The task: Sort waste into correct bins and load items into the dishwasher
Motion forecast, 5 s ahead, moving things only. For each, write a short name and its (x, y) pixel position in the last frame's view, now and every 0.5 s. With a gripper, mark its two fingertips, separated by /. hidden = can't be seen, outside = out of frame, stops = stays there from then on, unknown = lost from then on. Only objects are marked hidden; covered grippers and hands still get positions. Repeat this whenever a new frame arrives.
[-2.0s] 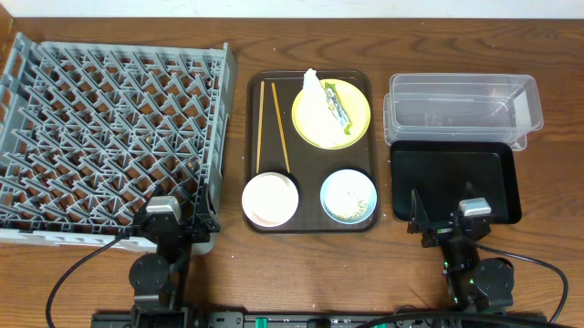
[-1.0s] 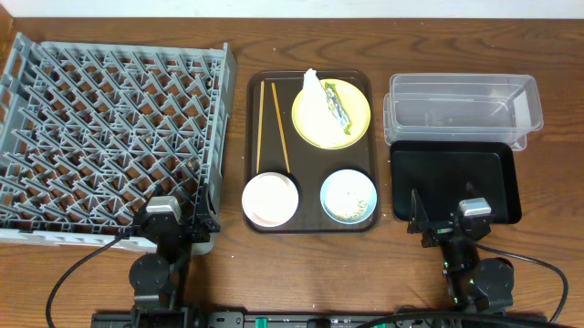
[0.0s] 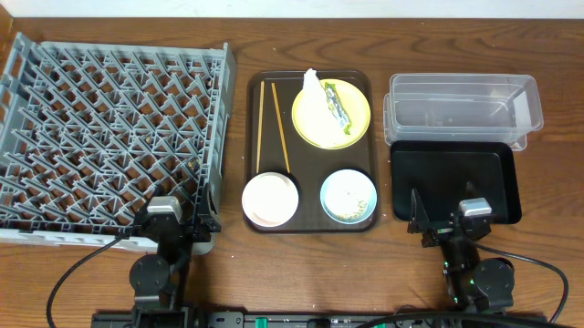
white paper napkin: (319, 108) (319, 108) (319, 108) (319, 108) (319, 108) (319, 110) (315, 99) (413, 96) (445, 113) (453, 129) (453, 129)
robot's left gripper: (161, 188)/(207, 188) (165, 180)/(212, 184) (160, 141)/(209, 140) (173, 140)/(218, 138) stops
robot's right gripper: (416, 190)/(465, 183) (412, 186)/(463, 171) (405, 128)/(456, 119) (359, 109)/(403, 97) (321, 95)/(348, 86) (303, 126)/(321, 119) (317, 120)/(317, 120) (408, 95)/(408, 95) (453, 94)/(464, 110) (337, 97)/(362, 93) (329, 117)/(342, 112)

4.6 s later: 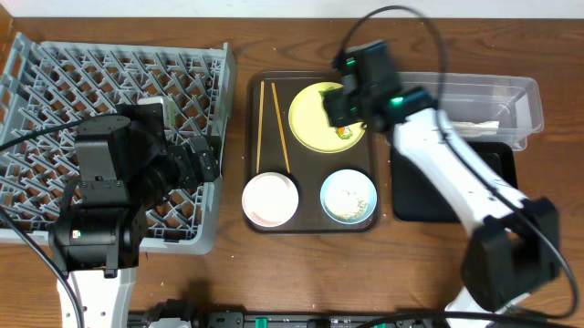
green and yellow snack wrapper: (335, 112) hidden hidden (454, 107) (459, 110) (459, 109) (459, 107) (459, 107) (459, 107) hidden hidden
robot's left gripper: (173, 139)/(219, 138) (173, 139)/(219, 138) (173, 139)/(219, 138) (173, 139)/(219, 138) (173, 139)/(219, 138) (173, 139)/(219, 138) (173, 139)/(219, 138) (173, 139)/(219, 138) (177, 140)/(222, 139) (203, 138)/(244, 138) (246, 139)/(279, 142)
robot's right gripper: (324, 105)/(349, 98) (335, 115)/(338, 114) (381, 95)/(381, 95) (461, 90)/(471, 105) (416, 63)/(444, 78) (319, 121)/(359, 105) (313, 133)/(347, 117) (312, 134)/(350, 116) (316, 132)/(359, 114) (344, 122)/(390, 112) (344, 123)/(389, 114)

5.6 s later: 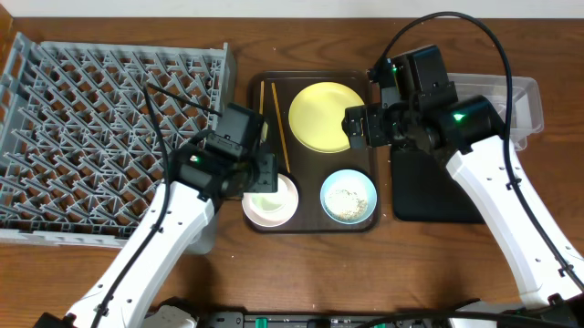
white cup: (269, 198) (269, 198) (269, 198) (275, 185) (285, 164) (288, 152) (286, 145) (285, 139) (266, 143) (165, 158) hidden
robot's left gripper: (253, 171)/(280, 173) (251, 180)/(277, 181) (184, 188)/(216, 177) (183, 190)/(220, 178) (191, 177)/(231, 165) (242, 128)/(270, 127) (276, 133)/(286, 150) (285, 140)/(289, 158) (271, 140)/(282, 148) (112, 202)/(136, 174) (76, 226)/(96, 196)
robot's right gripper: (344, 125)/(390, 117) (339, 132)/(379, 123) (280, 177)/(301, 166) (277, 189)/(285, 185) (291, 182)/(291, 182) (332, 112)/(332, 112) (310, 114)/(310, 114) (289, 123)/(289, 123) (289, 126)/(304, 106) (319, 134)/(348, 118) (322, 135)/(352, 119)

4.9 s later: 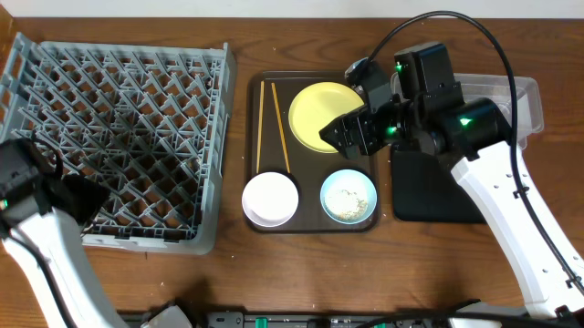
light blue bowl: (349, 196) (349, 196) (349, 196) (349, 196) (349, 196) (349, 196) (349, 196) (359, 195) (376, 169) (402, 167) (406, 169)
rice food scraps: (347, 200) (347, 200) (347, 200) (347, 200) (347, 200) (347, 200) (347, 200) (357, 199) (377, 175) (409, 180) (416, 195)
robot's left gripper: (70, 228)/(91, 196) (87, 226)/(111, 187) (93, 180)/(127, 145) (171, 169)/(217, 165) (200, 157)/(242, 159) (194, 157)/(239, 160) (179, 168)/(230, 177) (183, 169)/(232, 176) (188, 166)/(236, 171) stops
robot's right gripper: (321, 135)/(351, 119) (322, 138)/(352, 122) (318, 143)/(345, 131) (309, 157)/(327, 153) (316, 168)/(334, 166) (307, 203)/(322, 203) (320, 200)/(328, 200) (331, 195)/(331, 195) (359, 166)/(359, 166) (396, 158)/(396, 158) (410, 165)/(410, 165)

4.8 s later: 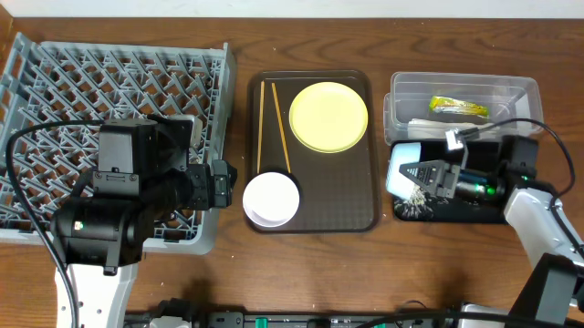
light blue bowl: (403, 170) (412, 167) (412, 165) (409, 164) (404, 163) (401, 157) (398, 150) (384, 152) (351, 170) (349, 182) (348, 188)
robot's left gripper: (189, 166)/(237, 170) (189, 166)/(237, 170) (189, 164)/(237, 169) (189, 165)/(237, 169) (189, 165)/(237, 169) (189, 165)/(237, 169) (189, 165)/(237, 170) (189, 164)/(237, 169) (189, 160)/(237, 165) (188, 142)/(237, 147) (222, 127)/(261, 128)
robot's right gripper: (403, 167)/(403, 167) (413, 164)/(413, 164) (413, 162)/(413, 162) (410, 159)/(410, 159) (404, 160)/(404, 160) (399, 156)/(399, 156) (400, 150)/(400, 150) (365, 161)/(365, 161) (332, 190)/(332, 190) (329, 197)/(339, 192) (340, 150)/(367, 144)

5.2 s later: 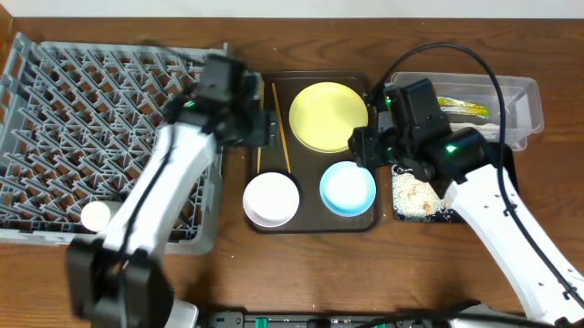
wooden chopstick: (281, 128) (281, 128) (281, 128) (281, 128) (281, 127) (259, 103) (209, 110) (198, 132) (199, 134) (200, 137) (201, 139)
robot's left gripper: (244, 126)/(280, 129) (258, 135)/(290, 137) (261, 144)/(290, 145) (276, 148)/(296, 149) (284, 145)/(285, 145) (258, 120)/(260, 120) (197, 130)/(199, 130) (197, 144)/(199, 145) (197, 145)/(199, 145) (200, 145)/(202, 145) (203, 151)/(204, 151)
robot's right gripper: (350, 144)/(374, 140) (350, 151)/(373, 148) (350, 151)/(373, 148) (350, 152)/(373, 149) (348, 154)/(372, 150) stops

